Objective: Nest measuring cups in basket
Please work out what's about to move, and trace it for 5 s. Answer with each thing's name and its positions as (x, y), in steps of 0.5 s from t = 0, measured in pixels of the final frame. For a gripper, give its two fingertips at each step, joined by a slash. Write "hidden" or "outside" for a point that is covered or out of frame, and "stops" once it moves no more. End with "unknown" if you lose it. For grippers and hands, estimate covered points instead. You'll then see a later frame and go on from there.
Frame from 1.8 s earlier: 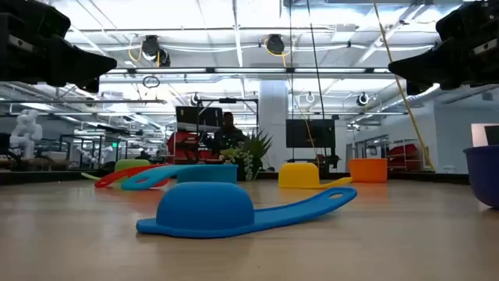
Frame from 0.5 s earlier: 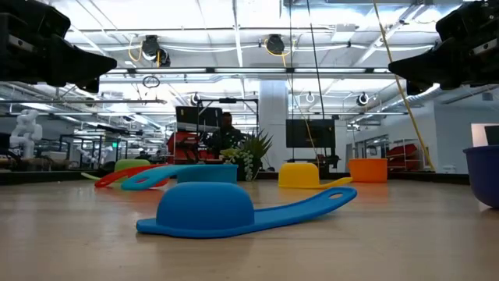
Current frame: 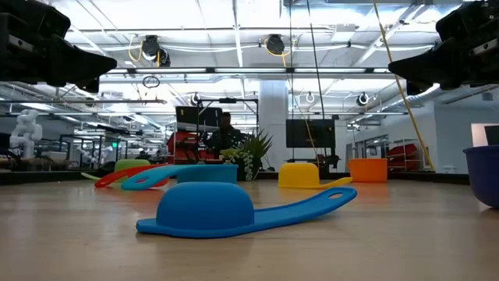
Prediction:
robot's left gripper: (116, 65)/(116, 65) (116, 65)/(116, 65) (116, 65)/(116, 65) (116, 65)/(116, 65) (116, 64)/(116, 64) (116, 64)/(116, 64) (115, 39)/(115, 38) outside outside outside (211, 12)/(211, 12)
robot's right gripper: (393, 88)/(393, 88) (393, 88)/(393, 88) (393, 88)/(393, 88) (393, 88)/(393, 88) (393, 88)/(393, 88) (393, 88)/(393, 88) (393, 88)/(393, 88) (392, 88)/(392, 88) (387, 86)/(387, 86) (380, 92)/(380, 92) (376, 84)/(376, 84)

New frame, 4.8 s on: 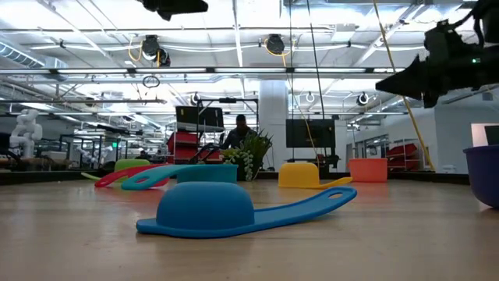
orange measuring cup: (368, 170) (368, 170) (368, 170) (366, 170) (360, 170) (355, 170) (353, 170) (352, 170) (337, 156) (318, 139) (298, 132)
robot's left gripper: (209, 10)/(209, 10) (210, 10)/(210, 10) (207, 21)/(207, 21) (205, 28)/(205, 28) (203, 31)/(203, 31) (203, 31)/(203, 31) (204, 29)/(204, 29) (204, 29)/(204, 29) (204, 29)/(204, 29) (204, 29)/(204, 29) (207, 25)/(207, 25)
robot's right gripper: (378, 88)/(378, 88) (358, 88)/(358, 88) (363, 131)/(363, 131) (376, 149)/(376, 149) (378, 160)/(378, 160) (366, 161)/(366, 161) (360, 157)/(369, 157) (357, 164)/(369, 163) (365, 165)/(365, 165) (335, 143)/(336, 143) (298, 100)/(298, 100)

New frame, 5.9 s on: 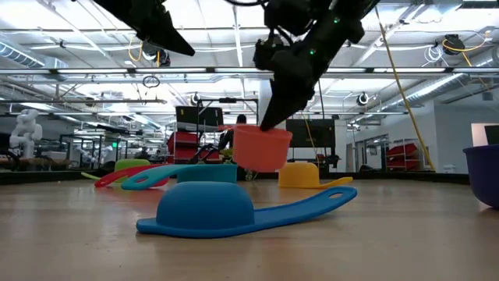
orange measuring cup: (259, 147) (257, 154) (257, 159) (258, 164) (258, 169) stops
green measuring cup: (129, 172) (129, 172) (129, 172) (129, 172) (129, 172) (131, 172) (133, 172) (151, 172) (155, 172) stops
robot's left gripper: (194, 56)/(194, 56) (189, 63)/(189, 62) (186, 68)/(186, 66) (142, 105)/(143, 106) (110, 143)/(111, 151) (95, 167)/(97, 179) (103, 168)/(108, 178) (144, 172)/(149, 176) (132, 156)/(125, 166) (125, 165)/(109, 181) (127, 172)/(118, 184)
robot's right gripper: (262, 140)/(262, 140) (257, 140)/(257, 140) (252, 143)/(253, 143) (278, 93)/(278, 93) (304, 63)/(303, 63) (317, 74)/(316, 74) (317, 76)/(317, 76) (317, 77)/(317, 77) (320, 80)/(319, 80) (323, 91)/(323, 91) (323, 91)/(322, 90)

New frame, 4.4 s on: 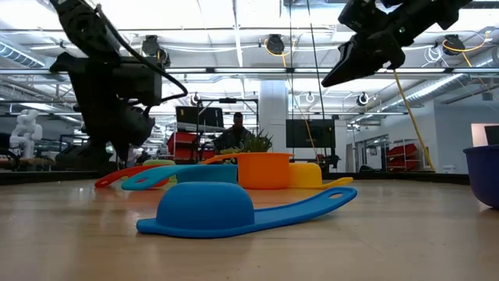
green measuring cup: (155, 172) (155, 172) (161, 170) (175, 161) (218, 117) (240, 62) (252, 57) (258, 103) (257, 124) (262, 128) (267, 132)
robot's left gripper: (125, 162)/(109, 178) (129, 170)/(118, 183) (124, 180)/(123, 181) (152, 164)/(151, 164) (193, 106)/(193, 106) (209, 37)/(209, 37) (205, 47)/(204, 46) (213, 79)/(213, 78) (216, 95)/(216, 93) (216, 95)/(216, 95) (220, 102)/(221, 100)
robot's right gripper: (323, 91)/(323, 90) (323, 91)/(322, 90) (323, 90)/(322, 90) (323, 90)/(322, 90) (324, 92)/(323, 91) (327, 91)/(327, 90) (345, 67)/(345, 67) stops

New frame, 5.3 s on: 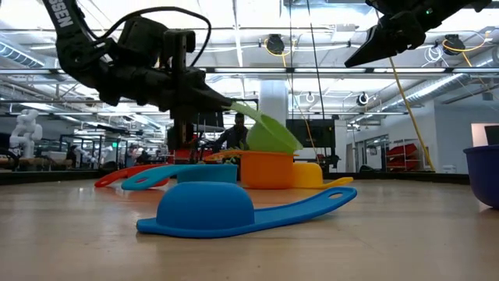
orange measuring cup: (261, 168) (271, 169) stops
green measuring cup: (270, 134) (274, 141) (272, 153) (271, 163) stops
robot's left gripper: (232, 107)/(232, 106) (231, 123)/(232, 109) (228, 130)/(228, 105) (234, 117)/(233, 96) (232, 129)/(238, 130) (225, 143)/(231, 143) (222, 153)/(227, 156) (227, 168)/(232, 172) (233, 166)/(235, 167) (230, 163)/(234, 164) (211, 95)/(216, 88)
robot's right gripper: (347, 70)/(346, 70) (347, 71)/(347, 70) (347, 70)/(347, 70) (348, 70)/(347, 70) (347, 70)/(347, 70) (347, 70)/(347, 70) (347, 70)/(347, 70) (348, 71)/(347, 71) (348, 71)/(348, 71) (348, 71)/(348, 71) (362, 77)/(360, 79)

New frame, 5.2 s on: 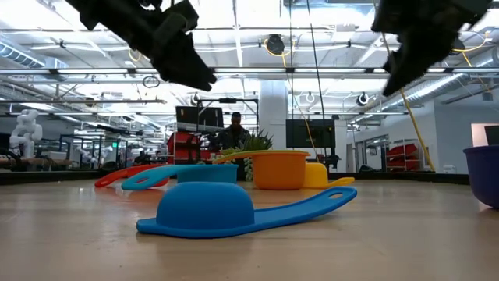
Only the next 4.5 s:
purple measuring cup: (490, 176) (490, 176) (490, 176) (490, 176) (488, 175) (486, 174) (480, 174) (470, 175) (470, 175) (451, 174)
robot's left gripper: (211, 88)/(215, 82) (210, 76)/(210, 65) (214, 4)/outside (216, 7)/outside (216, 9)/outside (216, 9)/outside (217, 8)/outside (237, 10)/outside (240, 19)/(239, 6) (241, 23)/(240, 11)
robot's right gripper: (395, 101)/(390, 105) outside/(481, 112) outside outside outside (487, 172)/(465, 154) (412, 134)/(402, 117) outside outside outside

